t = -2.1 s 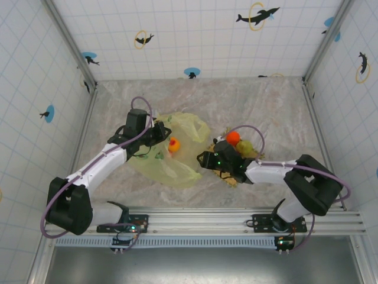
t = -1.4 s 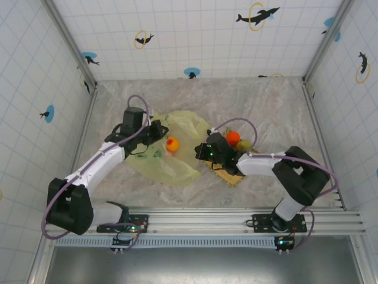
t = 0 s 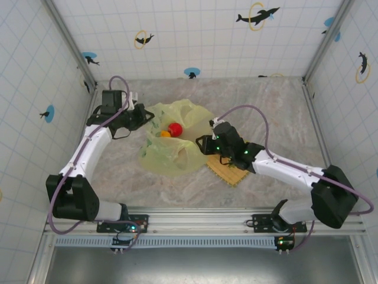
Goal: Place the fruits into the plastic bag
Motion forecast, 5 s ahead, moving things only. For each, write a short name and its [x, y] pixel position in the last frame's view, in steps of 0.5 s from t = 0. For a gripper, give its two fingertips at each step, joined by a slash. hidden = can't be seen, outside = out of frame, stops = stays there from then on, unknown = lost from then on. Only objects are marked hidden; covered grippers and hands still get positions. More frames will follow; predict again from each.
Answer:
yellow-orange tangerine: hidden [223, 142] hidden hidden hidden [223, 131] [216, 128] [200, 135] [183, 146] [174, 151] [167, 153]
robot's right gripper: [197, 140]/[204, 140] [216, 144]/[231, 139] [218, 151]/[233, 144] [218, 153]/[231, 145] [215, 151]/[227, 143] [213, 144]/[225, 137] [213, 134]/[225, 127] [195, 140]/[205, 133] [180, 156]/[187, 148] [168, 164]/[174, 155] [165, 159]/[173, 149]

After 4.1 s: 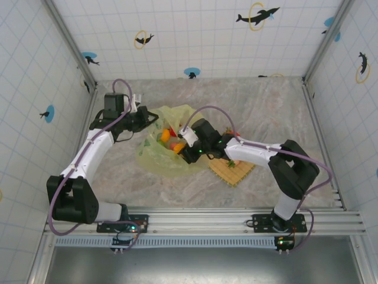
yellow-orange tangerine: [180, 149] [172, 151] [167, 153] [172, 155] [177, 157] [180, 158] stops
strawberry: [234, 159] [234, 159] [234, 159] [234, 159] [234, 159] [234, 159] hidden hidden hidden hidden [204, 147]
robot's right gripper: [177, 156]/[185, 148] [167, 165]/[173, 155] [165, 159]/[174, 148] [174, 151]/[185, 140] [197, 149]/[210, 139] [222, 149]/[240, 146] [227, 157]/[244, 159] [226, 157]/[241, 160] [227, 157]/[239, 159] [216, 149]/[228, 148] [199, 152]/[210, 147]

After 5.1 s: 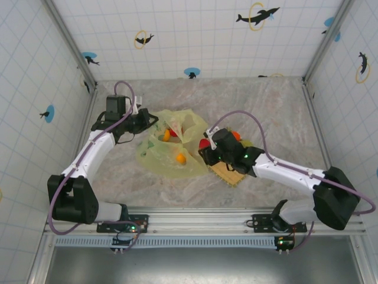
yellow-green plastic bag: [175, 144] [175, 144] [175, 143] [174, 142] [174, 141] [174, 140] [180, 142] [185, 143] [182, 137] stops
small yellow-orange fruit: [165, 135] [165, 135] [165, 135] [166, 135] [166, 135] [166, 135] [174, 137] [180, 138] [175, 137] [169, 134] [169, 133]
red apple: [175, 130] [175, 130] [175, 130] hidden hidden [172, 130] [183, 131] [192, 132] [189, 131] [182, 129] [183, 130]
yellow-orange tangerine: [181, 158] [181, 158] [181, 158] [184, 154] [185, 153] [183, 155] [182, 158] [182, 161] [182, 166] hidden hidden
strawberry: [204, 146] [197, 145] [190, 144] [174, 143] [172, 142] [172, 141] [180, 143] [187, 145] [185, 144] [181, 143] [181, 144]
robot's left gripper: [158, 119]/[158, 119] [158, 119]/[158, 119] [158, 119]/[158, 119] [158, 119]/[158, 119] [159, 119]/[159, 119] [159, 119]/[159, 119] [159, 119]/[159, 119] [160, 120]/[160, 120] [149, 110]/[149, 110] [145, 108]/[145, 108] [146, 110]/[146, 110]
robot's right gripper: [200, 151]/[210, 146] [193, 152]/[203, 145] [185, 146]/[196, 141] [168, 144]/[178, 140] [166, 142]/[178, 137] [170, 138]/[184, 132] [188, 135]/[202, 128] [199, 140]/[211, 133] [186, 151]/[194, 144] [202, 145]/[212, 138] [234, 139]/[254, 134]

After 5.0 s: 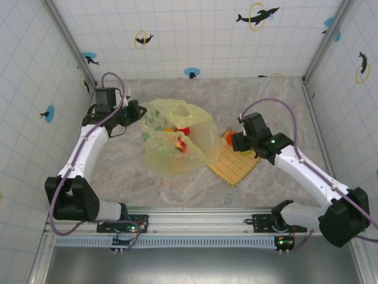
green pear: [246, 149] hidden hidden hidden hidden hidden [221, 134] [200, 139] [180, 144] [166, 147] [164, 147]
robot's left gripper: [146, 110]/[146, 110] [147, 112]/[147, 112] [147, 113]/[147, 113] [147, 113]/[147, 113] [147, 113]/[147, 113] [147, 114]/[147, 114] [148, 115]/[148, 115] stops
robot's right gripper: [234, 139]/[254, 133] [236, 153]/[255, 146] [238, 155]/[253, 148] [237, 152]/[252, 144] [236, 150]/[250, 144] [240, 148]/[252, 144] [215, 141]/[226, 135] [193, 143]/[203, 135] [177, 148]/[186, 141] [164, 156]/[171, 149] [158, 152]/[166, 146]

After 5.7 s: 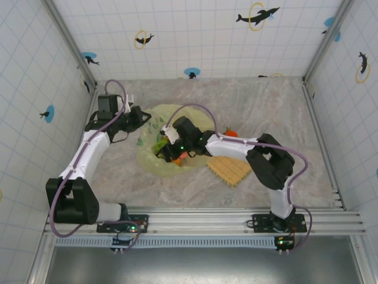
deep orange round fruit: [230, 137] hidden hidden hidden hidden hidden hidden [237, 130] [223, 137] [204, 146] [190, 145]
robot's right gripper: [156, 157]/[166, 148] [168, 141]/[179, 133] [179, 152]/[186, 144] [216, 129]/[228, 123] [229, 134]/[247, 135] [224, 139]/[241, 141] [222, 136]/[236, 137] [226, 134]/[237, 134] [227, 129]/[238, 126] [197, 153]/[205, 146] [186, 148]/[194, 142]

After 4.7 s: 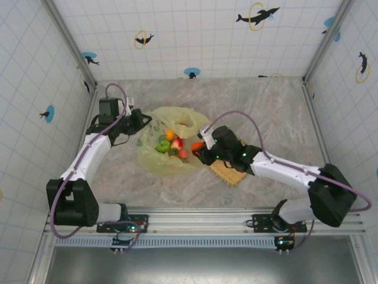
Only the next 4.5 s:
yellow-green plastic bag: [177, 141] [176, 141] [176, 140] [175, 140] [175, 139] [176, 140] [176, 141] [177, 141] [177, 138] [175, 126]
small yellow-orange fruit: [170, 135] [170, 134] [170, 134] [169, 134] [169, 134] [169, 134] [168, 134] [168, 135] [170, 134] [179, 130]
red apple: [182, 130] [181, 131] hidden hidden hidden hidden hidden [182, 131] [185, 130] [193, 124]
strawberry: [177, 144] [176, 145] [176, 145] [176, 145] [176, 146] [176, 146] [176, 146] [176, 146] [178, 146] [185, 139]
deep orange round fruit: [198, 149] [184, 142] [179, 139] [175, 136] [171, 133] [174, 135] [176, 135] [176, 135] [177, 134] [184, 129]
robot's left gripper: [151, 119]/[151, 119] [152, 119]/[152, 119] [153, 119]/[153, 119] [153, 119]/[153, 119] [151, 119]/[151, 119] [150, 119]/[150, 119] [150, 119]/[150, 119] [150, 119]/[150, 119] [150, 119]/[150, 119] [149, 104]/[149, 104]
robot's right gripper: [193, 152]/[201, 145] [179, 144]/[187, 138] [170, 136]/[179, 131] [164, 136]/[176, 130] [163, 138]/[177, 128] [168, 146]/[177, 136] [178, 149]/[183, 138] [212, 144]/[227, 141] [210, 150]/[210, 150] [200, 123]/[200, 123]

